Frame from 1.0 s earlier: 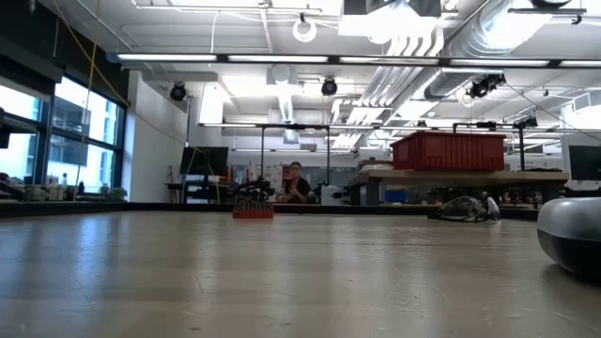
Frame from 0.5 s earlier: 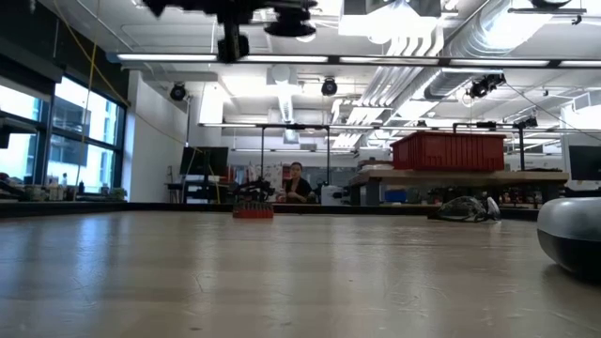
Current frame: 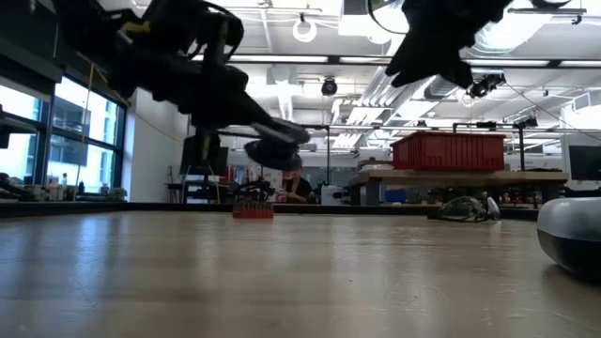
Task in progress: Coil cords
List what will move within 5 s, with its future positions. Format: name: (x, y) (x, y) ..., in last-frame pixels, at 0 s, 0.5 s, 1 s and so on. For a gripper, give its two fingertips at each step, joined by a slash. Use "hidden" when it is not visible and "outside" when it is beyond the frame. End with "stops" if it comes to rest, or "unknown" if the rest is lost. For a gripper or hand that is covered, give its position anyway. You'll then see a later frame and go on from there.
spool of blue cord: (278, 146) (306, 183) (316, 196) (307, 202) (294, 208) (282, 215) stops
left gripper: (283, 128)/(280, 133) (298, 161)/(296, 167) (307, 165)/(302, 177) (302, 162)/(292, 181) (279, 169)/(272, 186) (241, 151)/(234, 162) (213, 78)/(210, 84) (192, 53)/(192, 58) (181, 101)/(180, 108) (175, 117)/(175, 123) (175, 128)/(174, 133)
right gripper: (385, 73)/(393, 85) (382, 79)/(389, 92) (381, 81)/(388, 93) (383, 77)/(389, 90) (388, 64)/(393, 76) (391, 60)/(397, 71) (410, 40)/(413, 47) (418, 43)/(420, 47) (410, 81)/(412, 85) (431, 135)/(433, 139) (441, 173)/(444, 179)

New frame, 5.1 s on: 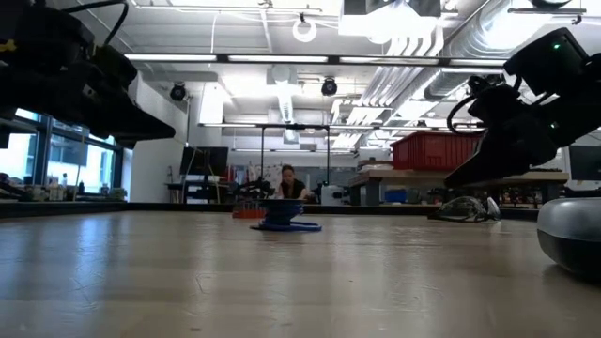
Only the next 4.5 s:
left gripper: (176, 131)/(175, 135) (168, 105)/(167, 109) (158, 83)/(158, 88) (153, 79)/(153, 84) stops
right gripper: (443, 180)/(446, 186) (452, 159)/(454, 164) (462, 101)/(464, 106) (472, 72)/(473, 77) (476, 74)/(477, 80) stops

